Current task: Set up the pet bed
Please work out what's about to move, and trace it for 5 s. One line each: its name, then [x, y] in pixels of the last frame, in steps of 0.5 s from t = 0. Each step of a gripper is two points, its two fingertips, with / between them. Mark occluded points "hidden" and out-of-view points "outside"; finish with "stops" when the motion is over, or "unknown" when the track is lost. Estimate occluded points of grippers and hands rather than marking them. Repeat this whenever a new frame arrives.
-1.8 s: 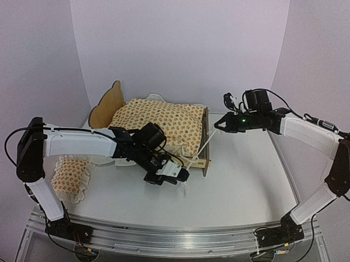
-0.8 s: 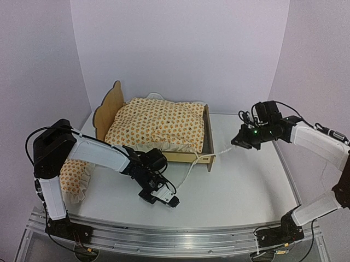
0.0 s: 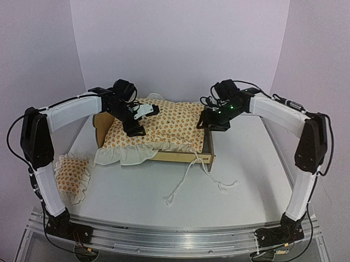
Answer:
large patterned ruffled cushion with ties: [154, 130] [154, 130] [158, 129] [159, 129] [158, 130] [158, 130] [158, 130] [160, 128] [165, 129] stops
robot's left gripper: [142, 121]/[145, 136] [140, 138]/[141, 144] [147, 130]/[148, 130] [143, 127]/[144, 128] [142, 128]/[143, 139] [129, 153]/[130, 168] [120, 138]/[122, 155] [120, 142]/[120, 143] [120, 138]/[120, 139] [116, 133]/[116, 134] [123, 127]/[123, 128]
robot's right gripper: [198, 127]/[210, 129] [194, 143]/[199, 144] [209, 129]/[210, 129] [213, 125]/[214, 125] [198, 138]/[211, 138] [181, 146]/[195, 147] [187, 140]/[187, 140] [188, 137]/[189, 137] [195, 150]/[202, 151] [202, 152]/[215, 150] [148, 140]/[161, 127]

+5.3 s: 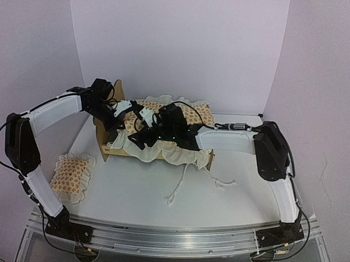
robot's left gripper: [125, 128]/[125, 128] [124, 122]/[128, 129] [113, 122]/[116, 129] [127, 137]/[129, 143] [131, 141]/[132, 144] [133, 140]/[133, 140] [126, 119]/[126, 119] [120, 116]/[120, 116] [118, 90]/[118, 90] [120, 114]/[120, 115] [127, 122]/[127, 122]
robot's right gripper: [129, 138]/[143, 123] [132, 131]/[132, 130] [144, 122]/[144, 122] [143, 123]/[143, 123] [144, 122]/[144, 122] [145, 121]/[146, 121] [142, 120]/[142, 120] [146, 119]/[146, 119] [147, 118]/[147, 118] [146, 119]/[147, 119] [145, 125]/[154, 120]

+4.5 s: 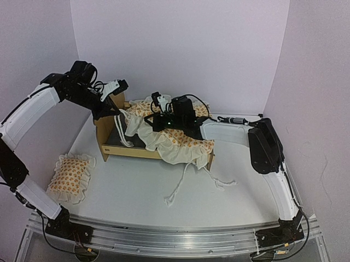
robot's left gripper: [120, 113]/[120, 113] [127, 122]/[127, 122] [126, 116]/[126, 116] [125, 116]/[125, 116] [126, 115]/[126, 115] [128, 113]/[128, 113] [121, 111]/[126, 115] [102, 104]/[110, 108] [112, 130]/[117, 132] [120, 129]/[123, 128] [121, 134]/[123, 132]
robot's right gripper: [147, 119]/[147, 119] [147, 126]/[156, 121] [110, 140]/[112, 139] [122, 137]/[125, 136] [118, 138]/[123, 136] [118, 141]/[120, 139] [119, 141]/[119, 141] [124, 131]/[124, 131] [124, 133]/[125, 133] [124, 132]/[124, 132] [125, 135]/[125, 135]

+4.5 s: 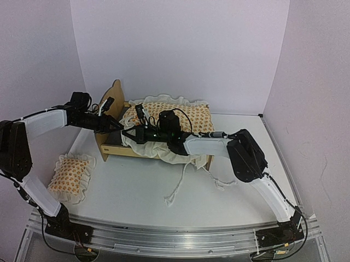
robot's left gripper: [120, 129]/[123, 128] [121, 134]/[123, 132] [121, 138]/[123, 137] [122, 138]/[122, 138] [119, 137]/[122, 134] [124, 138]/[126, 135] [121, 132]/[121, 132] [109, 111]/[109, 111] [106, 142]/[106, 143] [105, 144]/[108, 153] [116, 135]/[119, 144]
robot's right gripper: [124, 132]/[124, 132] [125, 135]/[125, 135] [125, 135]/[125, 135] [126, 134]/[126, 134] [126, 135]/[126, 135] [126, 136]/[126, 135] [128, 134]/[129, 134] [127, 127]/[127, 127] [125, 138]/[125, 138] [120, 124]/[120, 124] [124, 139]/[124, 139]

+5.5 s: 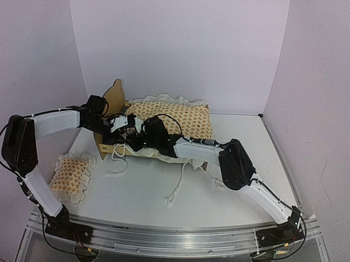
robot's left gripper: [125, 134]/[126, 142] [122, 134]/[122, 136] [121, 135]/[123, 142] [124, 124]/[125, 130] [113, 127]/[115, 131] [117, 136]/[118, 146] [124, 137]/[125, 145] [123, 126]/[123, 126] [122, 116]/[122, 116] stops
robot's right gripper: [125, 140]/[128, 138] [134, 145]/[140, 142] [140, 142]/[148, 139] [151, 140]/[153, 140] [152, 139]/[152, 139] [152, 139]/[152, 139] [151, 135]/[152, 135] [148, 134]/[150, 133] [115, 122]/[120, 119] [118, 145]/[121, 144] [119, 134]/[121, 133]

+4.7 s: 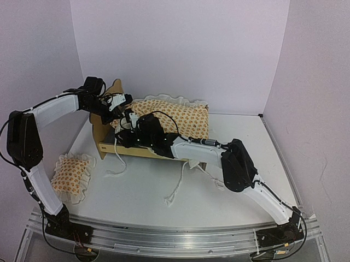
robot's left gripper: [123, 117]/[123, 117] [123, 117]/[123, 117] [123, 118]/[123, 118] [123, 120]/[123, 121] [121, 120]/[122, 131] [129, 141]/[128, 145] [127, 145]/[127, 155] [131, 149]/[130, 159] [126, 129]/[126, 141] [121, 145]/[120, 155] [126, 153]/[125, 154]
robot's right gripper: [117, 136]/[121, 135] [121, 138]/[124, 138] [122, 137]/[124, 136] [126, 137]/[126, 137] [131, 140]/[131, 140] [135, 140]/[136, 140] [141, 139]/[143, 139] [146, 141]/[148, 140] [141, 130]/[146, 129] stops

